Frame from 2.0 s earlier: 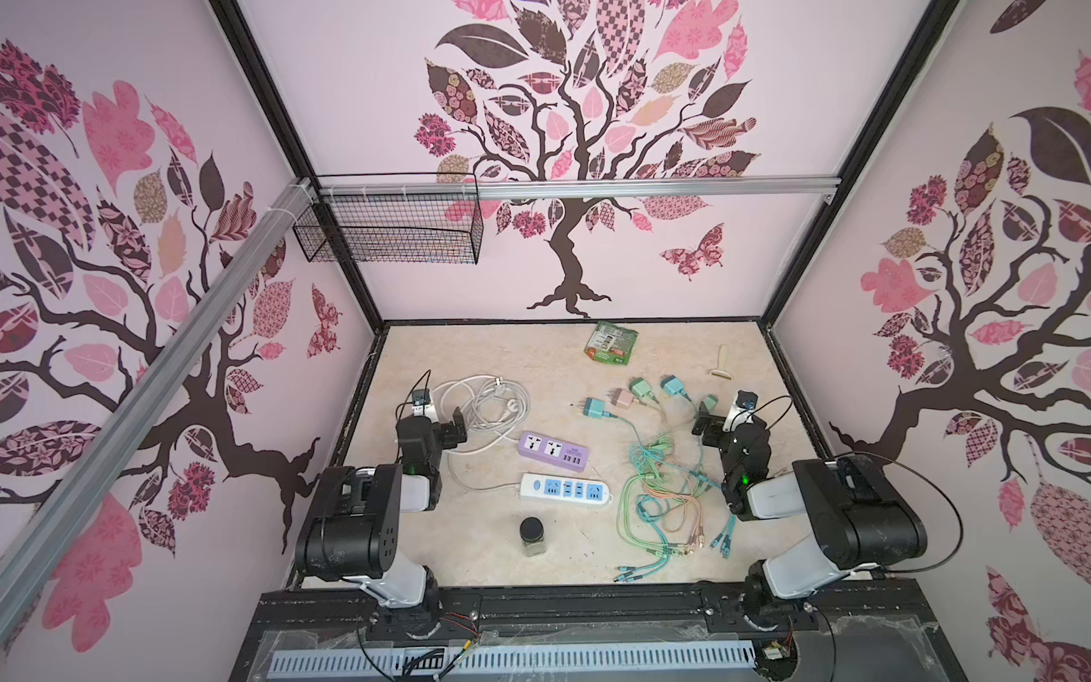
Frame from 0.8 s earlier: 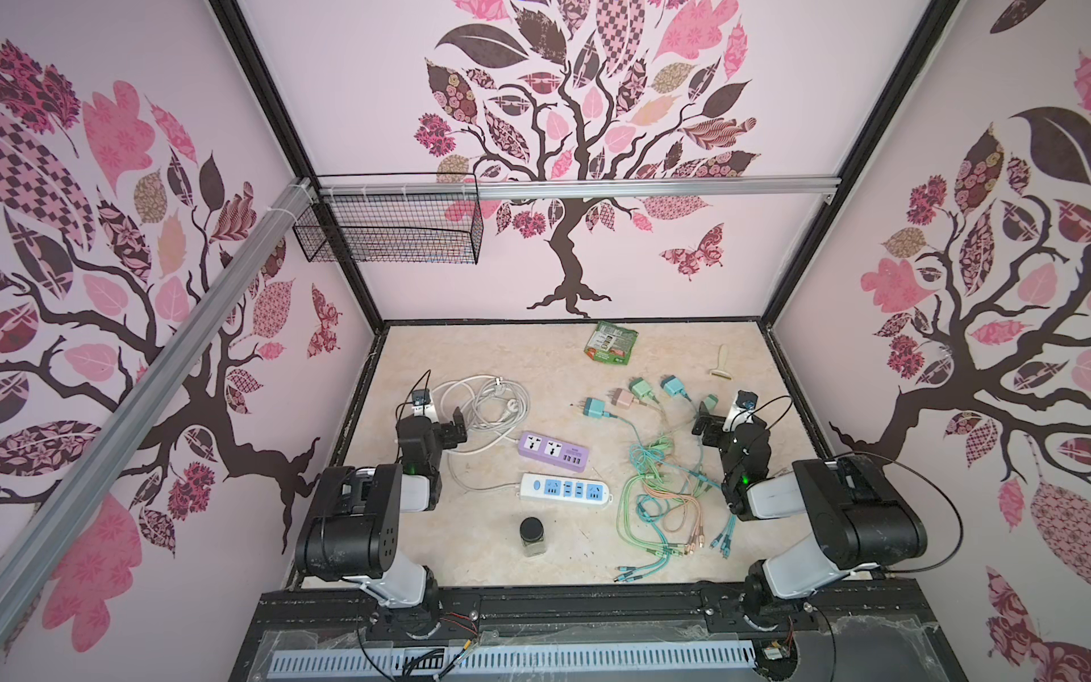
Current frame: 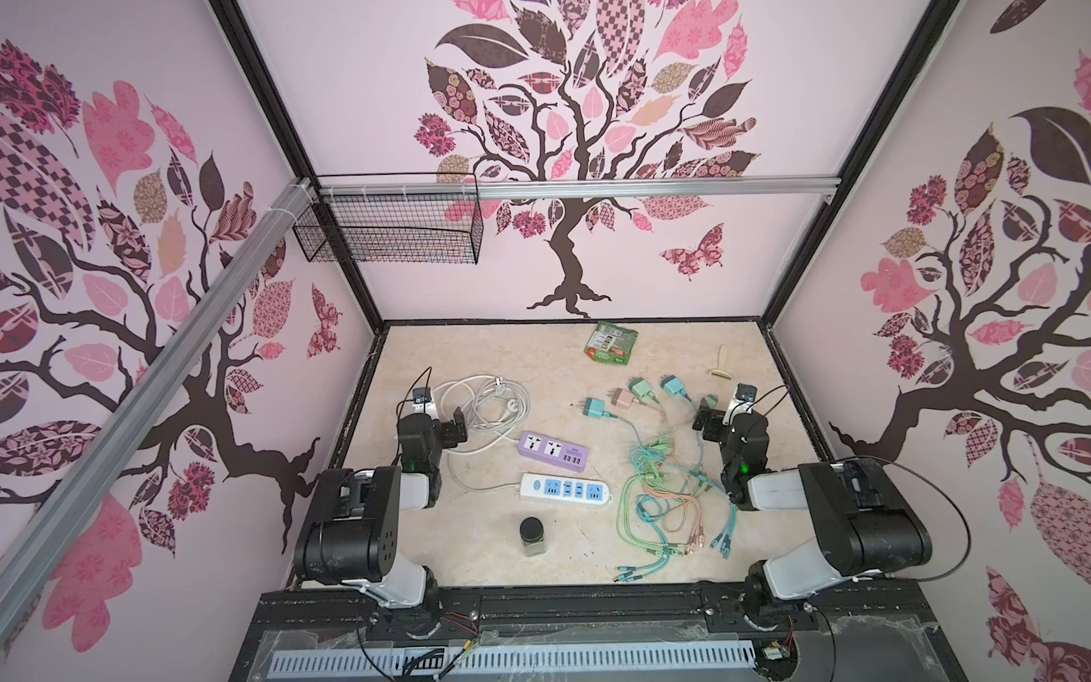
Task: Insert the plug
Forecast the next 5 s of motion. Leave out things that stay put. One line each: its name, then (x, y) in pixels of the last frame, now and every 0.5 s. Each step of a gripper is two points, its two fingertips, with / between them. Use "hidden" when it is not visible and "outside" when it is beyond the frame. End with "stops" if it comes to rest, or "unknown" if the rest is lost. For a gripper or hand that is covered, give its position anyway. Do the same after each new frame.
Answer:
robot's left gripper: (417, 413)/(457, 408) (428, 397)/(470, 394) (436, 379)/(479, 376) (454, 394)/(495, 395) (465, 393)/(504, 394) stops
robot's right gripper: (703, 400)/(745, 407) (697, 392)/(738, 396) (667, 386)/(705, 381) (630, 394)/(656, 378) (611, 411)/(629, 394) (598, 413)/(613, 397) (592, 415)/(604, 399) stops

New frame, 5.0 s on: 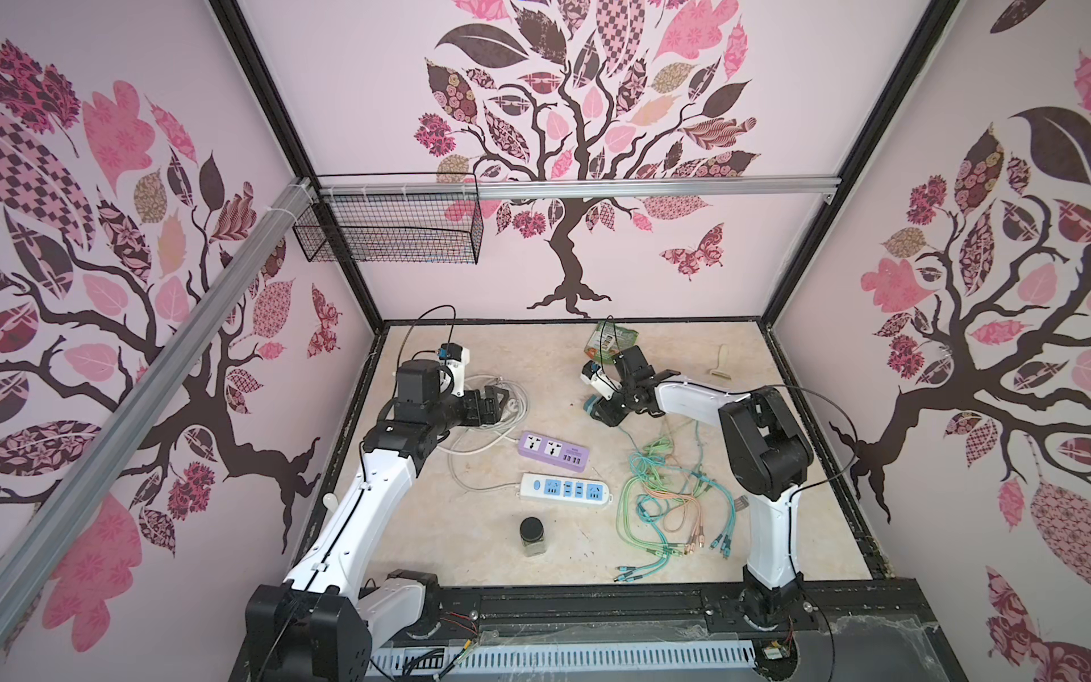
teal charger plug: (595, 404) (604, 391) (611, 384) (614, 389) (616, 394) (617, 402) (615, 407) (614, 409) (614, 408) (615, 402) (612, 390)
robot's left gripper: (469, 394)/(507, 394) (480, 397)/(515, 396) (499, 396)/(526, 392) (518, 389)/(538, 382) (566, 401)/(584, 398) (595, 400)/(611, 398) (601, 401)/(613, 399) (604, 404)/(613, 402) (605, 406)/(612, 404) (606, 402)/(612, 401) (601, 386)/(607, 387)
robot's right gripper: (592, 415)/(601, 405) (596, 398)/(607, 388) (608, 395)/(621, 384) (612, 405)/(624, 393) (610, 410)/(621, 398) (608, 417)/(618, 403) (605, 421)/(616, 406) (603, 421)/(614, 405) (602, 423)/(619, 403) (615, 424)/(634, 402) (614, 451)/(621, 436)

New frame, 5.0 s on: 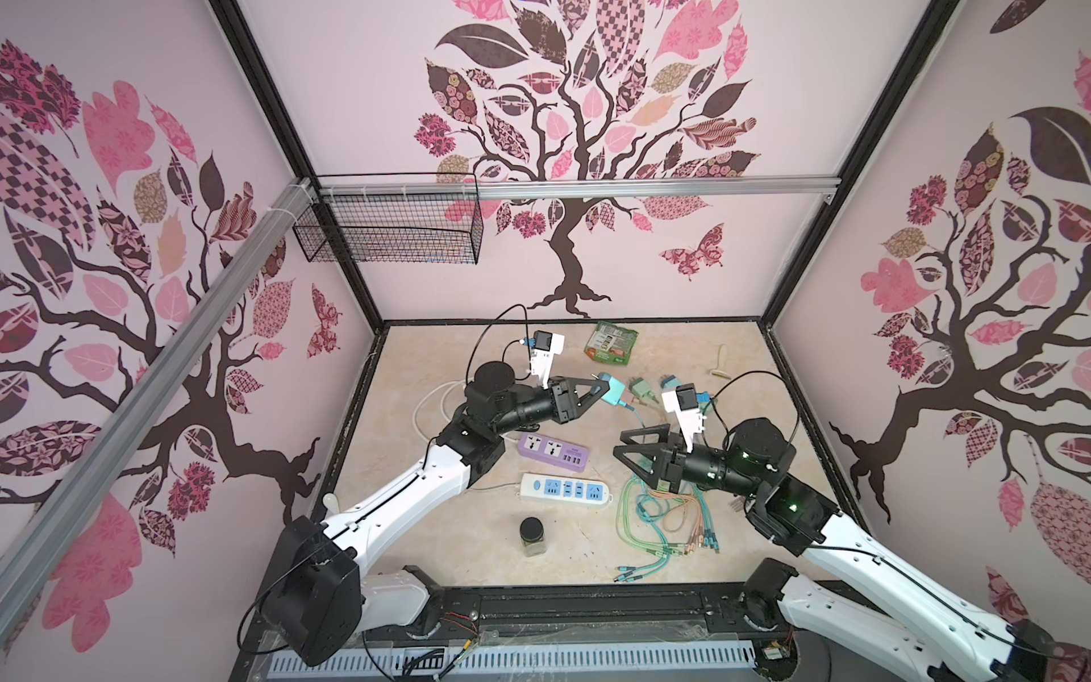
teal charger plug: (612, 389) (605, 380) (612, 385) (619, 390) (620, 393) (622, 394) (622, 394) (622, 390) (620, 382) (619, 360) (619, 338)
robot's left gripper: (601, 384)/(606, 385) (596, 376)/(599, 377) (603, 381)/(603, 385) (609, 384)/(610, 389) (611, 388)/(612, 394) (613, 393)/(613, 399) (613, 394)/(614, 400) (610, 400)/(614, 410) (581, 412)/(592, 422) (526, 441)/(547, 443) (508, 456)/(533, 454)
robot's right gripper: (614, 451)/(620, 437) (616, 444)/(618, 430) (616, 426)/(617, 413) (621, 419)/(621, 406) (621, 411)/(621, 398) (619, 406)/(619, 396) (619, 405)/(619, 398) (620, 402)/(622, 396) (618, 389)/(623, 383) (616, 367)/(624, 359) (614, 345)/(624, 336)

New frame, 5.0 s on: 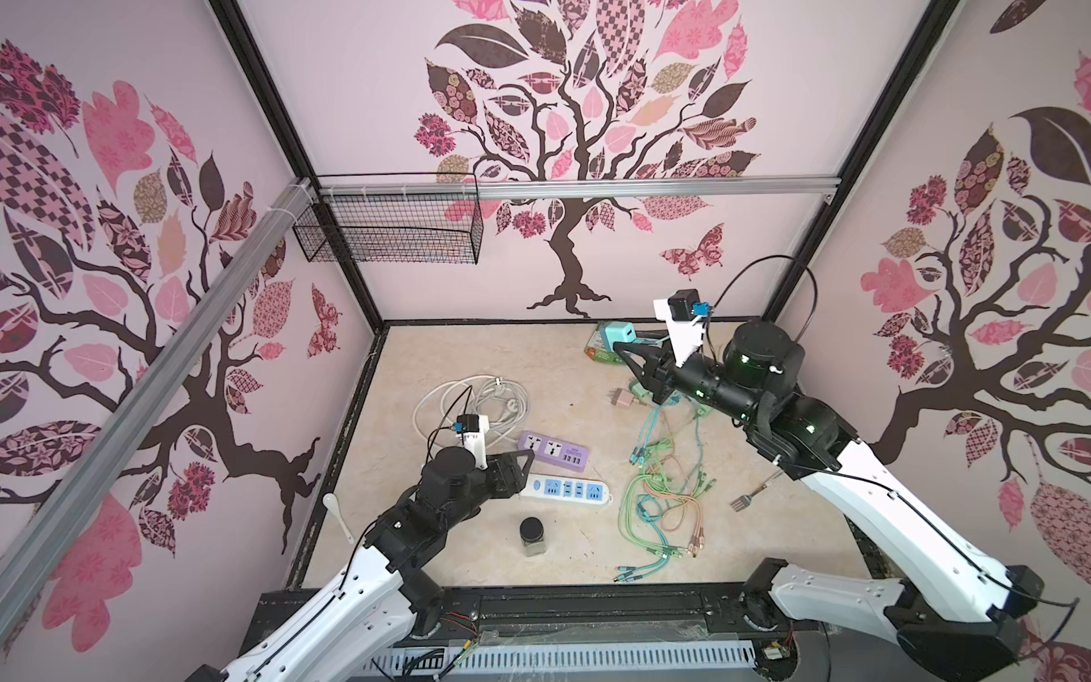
teal charger plug: (619, 338) (585, 328) (568, 340) (555, 358) (548, 379) (547, 404) (547, 417) (546, 419) stops
robot's right gripper: (614, 345)/(624, 336) (579, 336)/(588, 328) (546, 318)/(555, 313) (539, 345)/(547, 340) (549, 383)/(556, 378) (544, 412)/(551, 406) (546, 424)/(552, 417) (545, 425)/(551, 418) stops

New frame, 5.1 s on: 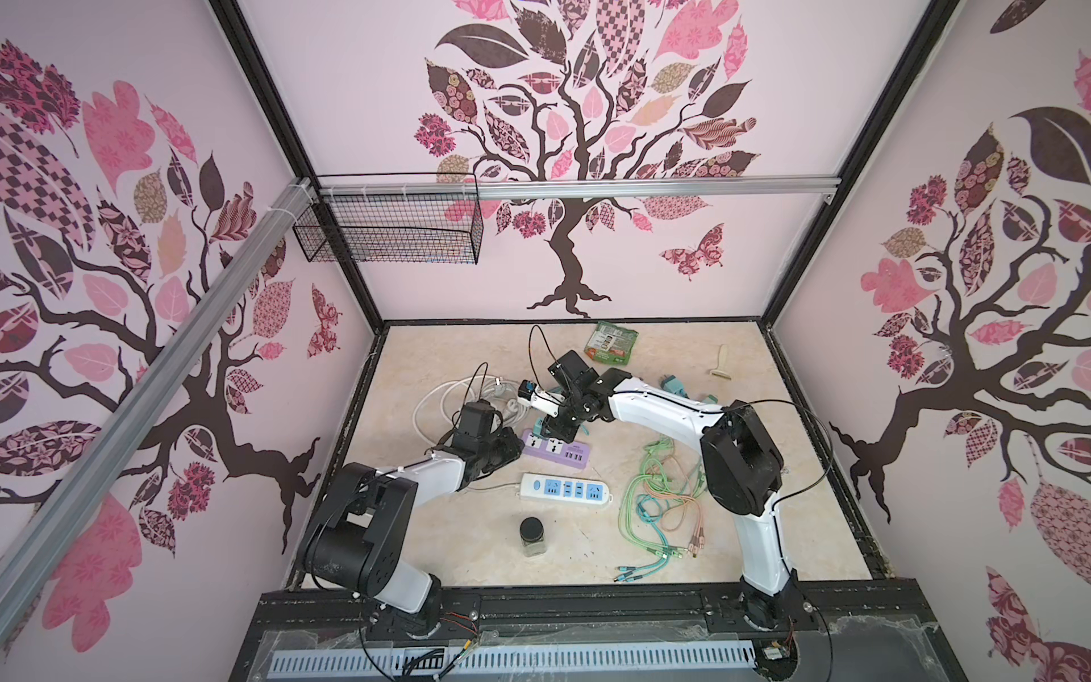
robot's left gripper: (519, 446)/(523, 443) (519, 446)/(523, 443) (518, 445)/(522, 443) (518, 445)/(522, 443) (517, 446)/(521, 443) (511, 444)/(519, 439) (489, 444)/(502, 436) (484, 448)/(499, 439) stops
robot's right gripper: (542, 434)/(547, 425) (538, 434)/(542, 424) (537, 436)/(540, 425) (536, 436)/(539, 425) (536, 437)/(539, 426) (537, 442)/(541, 430) (535, 448)/(544, 429) (536, 459)/(548, 433) (542, 473)/(551, 446) (544, 470)/(550, 443) (595, 404)/(615, 389)

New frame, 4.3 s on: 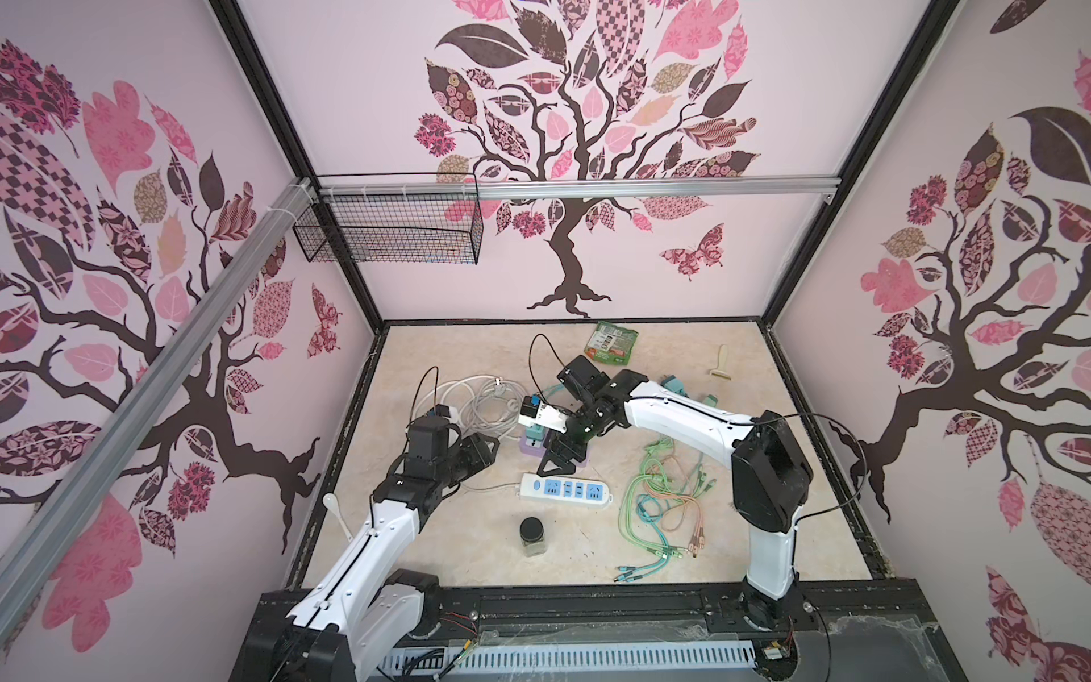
robot's right gripper: (540, 474)/(546, 447) (584, 417)/(599, 398) (626, 394)/(651, 389) (685, 390)/(711, 396) (693, 402)/(717, 411) (698, 402)/(715, 409) (706, 399)/(721, 406) (701, 400)/(716, 408) (702, 400)/(711, 405) (708, 403)/(718, 411) (714, 406)/(737, 419)

